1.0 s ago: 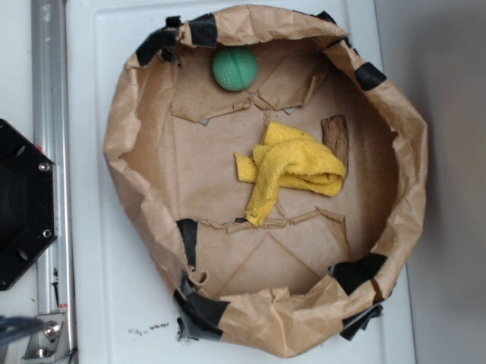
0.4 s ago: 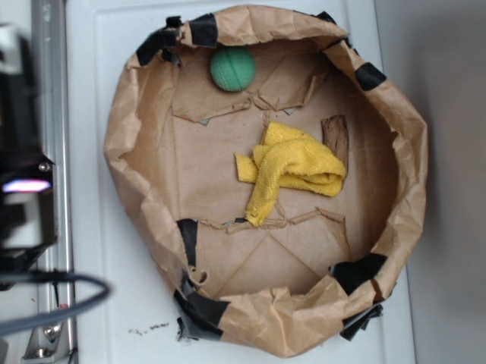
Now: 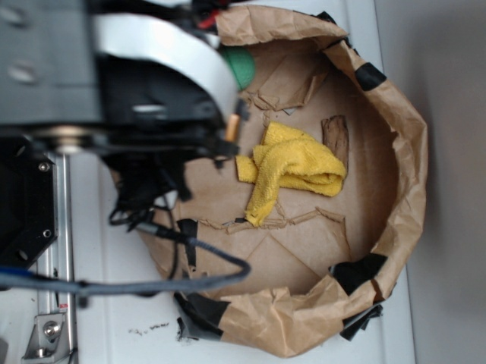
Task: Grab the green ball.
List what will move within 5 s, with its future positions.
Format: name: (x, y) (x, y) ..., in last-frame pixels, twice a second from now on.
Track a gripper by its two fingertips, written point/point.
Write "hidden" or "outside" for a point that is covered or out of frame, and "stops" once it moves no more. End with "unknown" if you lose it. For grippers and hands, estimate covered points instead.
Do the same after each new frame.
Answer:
robot's right gripper: (203, 101)/(172, 190) (264, 110)/(227, 177) (270, 119)/(230, 177) (255, 76)/(210, 127) (261, 59)/(215, 108) (265, 57)/(230, 96) (255, 86)/(237, 114) (254, 140)/(245, 164) (249, 124)/(234, 171) (251, 85)/(219, 154) (263, 75)/(220, 131)

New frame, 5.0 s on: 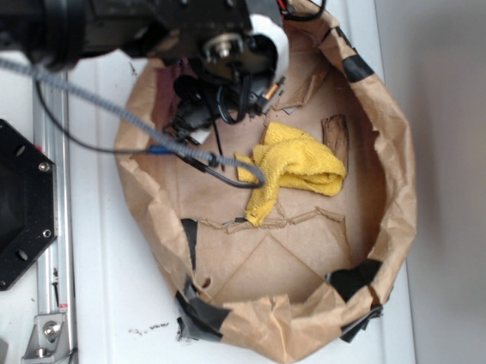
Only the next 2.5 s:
robot's right gripper: (263, 75)/(220, 131) (256, 58)/(211, 109) (274, 46)/(229, 96) (291, 64)/(258, 102) (277, 83)/(256, 108) (289, 135)/(271, 164)

